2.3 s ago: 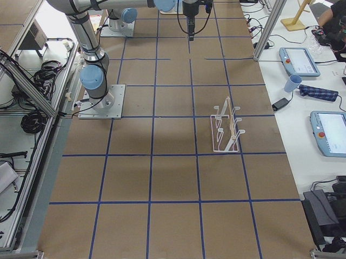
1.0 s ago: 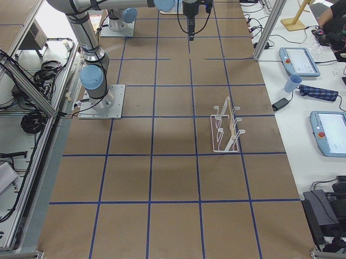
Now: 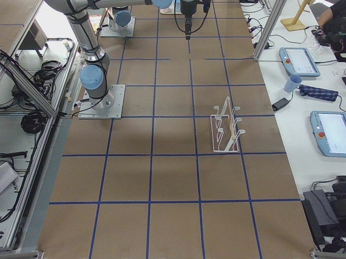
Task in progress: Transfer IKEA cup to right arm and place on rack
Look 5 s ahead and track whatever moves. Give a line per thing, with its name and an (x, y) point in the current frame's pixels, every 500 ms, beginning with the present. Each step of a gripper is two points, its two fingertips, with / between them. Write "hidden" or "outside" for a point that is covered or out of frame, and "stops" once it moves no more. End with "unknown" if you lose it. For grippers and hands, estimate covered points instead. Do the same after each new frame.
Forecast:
robot's left gripper: outside outside outside outside outside (183, 0)/outside (179, 1)/(179, 1) stops
robot's right gripper: (188, 29)/(188, 40) (188, 25)/(185, 38) (191, 24)/(183, 40) (191, 17)/(178, 32) (192, 3)/(177, 16) outside/(172, 7) outside/(170, 2) outside/(169, 1) outside/(168, 1) stops

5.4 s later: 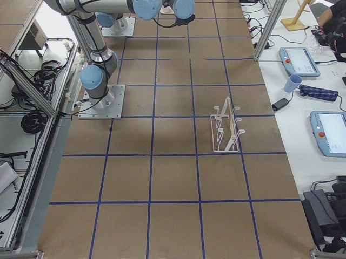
yellow cup: hidden hidden hidden hidden hidden (176, 47) (185, 56) (195, 70) (205, 85) (215, 100) (216, 105)
robot's left gripper: (178, 1)/(178, 0) (180, 6)/outside (181, 6)/outside (183, 3)/outside outside outside outside outside outside outside outside
robot's right gripper: outside outside outside/(173, 3) (183, 10)/(173, 18) (180, 26)/(172, 34) (178, 41)/(173, 49) (187, 48)/(184, 56) (203, 62)/(202, 70) (212, 85)/(212, 94) (216, 94)/(217, 103) (218, 96)/(219, 106)

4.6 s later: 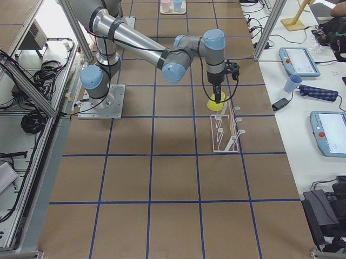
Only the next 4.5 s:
yellow cup: (216, 101) (216, 106) (217, 110) (216, 112) stops
robot's right gripper: (217, 94)/(218, 103) (218, 97)/(219, 107) (218, 102)/(219, 111) (218, 97)/(220, 110) (206, 80)/(208, 93) (189, 64)/(188, 77) (187, 57)/(186, 70) (193, 37)/(194, 49) (188, 29)/(190, 40) (183, 30)/(185, 41)

